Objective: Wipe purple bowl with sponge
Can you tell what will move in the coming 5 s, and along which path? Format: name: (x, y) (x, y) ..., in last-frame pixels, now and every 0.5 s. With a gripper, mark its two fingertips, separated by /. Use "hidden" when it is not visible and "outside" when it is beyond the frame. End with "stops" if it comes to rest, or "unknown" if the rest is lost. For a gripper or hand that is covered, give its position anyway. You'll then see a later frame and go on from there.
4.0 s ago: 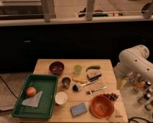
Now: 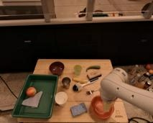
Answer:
robot's right gripper: (106, 112)/(100, 91) (101, 115)/(95, 94) (97, 118)/(91, 97) (95, 120)/(89, 99) (92, 121)/(86, 100) (90, 121)/(84, 101) (89, 122)/(84, 102) (88, 122)/(83, 103) (86, 122)/(80, 103) (84, 122)/(77, 103) (83, 121)/(75, 103)

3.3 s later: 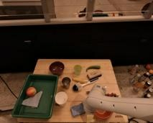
blue sponge: (79, 110) (78, 110) (78, 110) (78, 111) (78, 110) (78, 110) (78, 108) (77, 104) (76, 100) (76, 96) (75, 92)
robot's right gripper: (88, 122)/(83, 103) (87, 122)/(82, 103) (85, 122)/(78, 103) (83, 121)/(76, 103) (83, 121)/(75, 103) (81, 117)/(77, 106) (80, 111)/(80, 110) (80, 109)/(80, 108) (79, 106)/(79, 105) (81, 101)/(80, 100) (80, 95)/(79, 94)

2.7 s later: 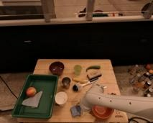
blue sponge: (78, 111) (77, 107) (77, 102) (76, 98) (75, 94) (75, 90) (74, 86) (73, 82) (73, 78) (72, 74) (71, 70)
robot's right gripper: (81, 114)/(78, 109) (80, 111)/(80, 110) (80, 108)/(79, 107) (81, 104)/(80, 102) (81, 99)/(80, 98) (80, 94)/(79, 93) (75, 88)/(75, 87) (74, 83)/(73, 82) (73, 78)/(73, 77) (73, 73)/(72, 72) (72, 69)/(72, 68)

